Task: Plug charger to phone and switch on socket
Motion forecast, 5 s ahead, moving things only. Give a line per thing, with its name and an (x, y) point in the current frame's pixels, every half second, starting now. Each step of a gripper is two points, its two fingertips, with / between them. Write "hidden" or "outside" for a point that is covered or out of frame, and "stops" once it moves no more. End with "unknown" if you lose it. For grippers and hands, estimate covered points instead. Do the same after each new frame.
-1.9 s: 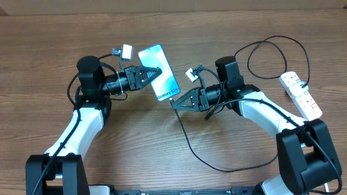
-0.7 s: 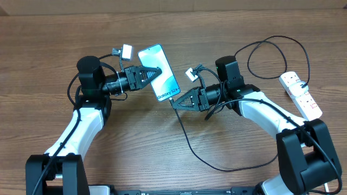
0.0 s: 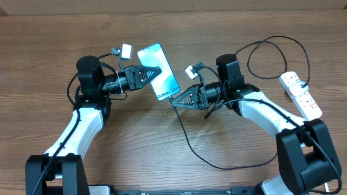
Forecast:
Galaxy S24+ phone: (158, 72) (158, 72) (154, 75) (151, 79) (155, 81) (156, 80) (157, 79) (157, 79) (158, 79) stops
black charger cable plug: (171, 100) (170, 100) (167, 101) (165, 105) (167, 107) (169, 105) stops
robot's left gripper: (160, 72)/(160, 72) (165, 73)/(165, 73) (154, 76)/(154, 76) (152, 78)/(152, 78) (155, 81)/(155, 81) (156, 78)/(156, 78) (157, 78)/(157, 77) (158, 78)/(158, 78) (160, 79)/(160, 79) (161, 79)/(161, 79) (163, 81)/(163, 81)
robot's right gripper: (173, 103)/(173, 103) (173, 104)/(173, 103) (174, 106)/(177, 105) (170, 111)/(176, 108) (177, 106)/(186, 101) (167, 118)/(175, 113) (172, 111)/(175, 109) (172, 109)/(173, 108) stops

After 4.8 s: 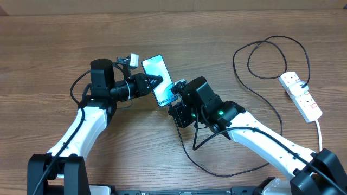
Galaxy S24+ phone: (160, 81) (161, 81) (162, 81) (163, 84) (165, 92) (168, 104) (159, 103) (159, 105) (161, 106) (161, 109) (162, 112)
black charger cable plug: (170, 106) (171, 106) (171, 106) (172, 110) (174, 117) (171, 131) (161, 128) (159, 130) (159, 130) (158, 133) (158, 136)
robot's left gripper: (161, 81)/(161, 80) (164, 81)/(164, 81) (164, 83)/(164, 83) (166, 85)/(166, 85) (168, 94)/(168, 94) (168, 106)/(168, 106) (158, 110)/(158, 110) (160, 107)/(160, 107) (162, 106)/(162, 106) (162, 110)/(162, 110) (162, 113)/(164, 112)
robot's right gripper: (172, 110)/(172, 110) (173, 111)/(173, 111) (173, 110)/(173, 110) (173, 111)/(175, 109) (171, 109)/(184, 101) (188, 135)/(210, 119) (189, 136)/(211, 121) (190, 137)/(212, 122) (190, 139)/(212, 124) (183, 138)/(204, 123) (178, 138)/(199, 124)

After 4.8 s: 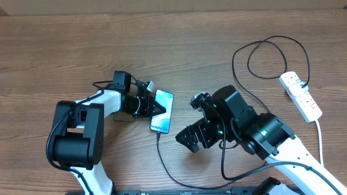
robot's left gripper: (163, 112)/(164, 112) (161, 113)/(165, 112) (158, 111)/(162, 110) (155, 111)/(161, 108) (152, 111)/(160, 107) (146, 110)/(155, 106) (129, 100)/(138, 98) (113, 109)/(128, 108) (84, 127)/(119, 122) stops
robot's right gripper: (179, 138)/(200, 124) (177, 137)/(198, 125) (177, 137)/(197, 124) (177, 137)/(197, 124) (176, 136)/(197, 124) (176, 136)/(197, 124) (175, 135)/(195, 122) (191, 121)/(191, 121) (251, 109)/(251, 109) (303, 93)/(303, 93) (315, 88)/(315, 88)

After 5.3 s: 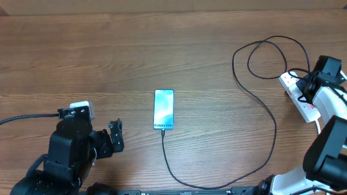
robot's left gripper: (83, 129)/(117, 123) (83, 129)/(117, 123) (83, 129)/(117, 123) (83, 129)/(117, 123) (83, 129)/(117, 123) (83, 129)/(117, 123) (77, 129)/(112, 122) (73, 130)/(108, 121) (38, 176)/(73, 162) outside/(74, 190) outside/(75, 190)
robot's right gripper: (312, 90)/(312, 90) (312, 92)/(312, 92) (311, 93)/(311, 93) (308, 95)/(308, 95) (306, 95)/(306, 95) (300, 100)/(300, 100) (285, 94)/(285, 94) (251, 86)/(251, 86) (255, 79)/(255, 79) (260, 74)/(260, 74) (278, 80)/(279, 80)

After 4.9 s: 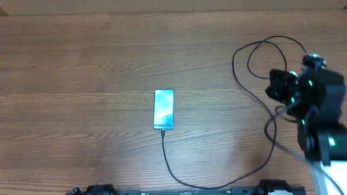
robot's left gripper: outside/(75, 190) outside/(75, 191) outside/(75, 191) outside/(75, 191) outside/(75, 191) outside/(75, 191) outside/(75, 191) outside/(75, 191) outside/(75, 191) outside/(71, 184) (75, 122)/(105, 116)
robot's right gripper: (274, 74)/(274, 74) (272, 118)/(292, 124) (266, 127)/(293, 136) (269, 131)/(296, 138) (263, 107)/(292, 103) (266, 102)/(294, 101) (260, 103)/(286, 104) (257, 106)/(281, 110) stops

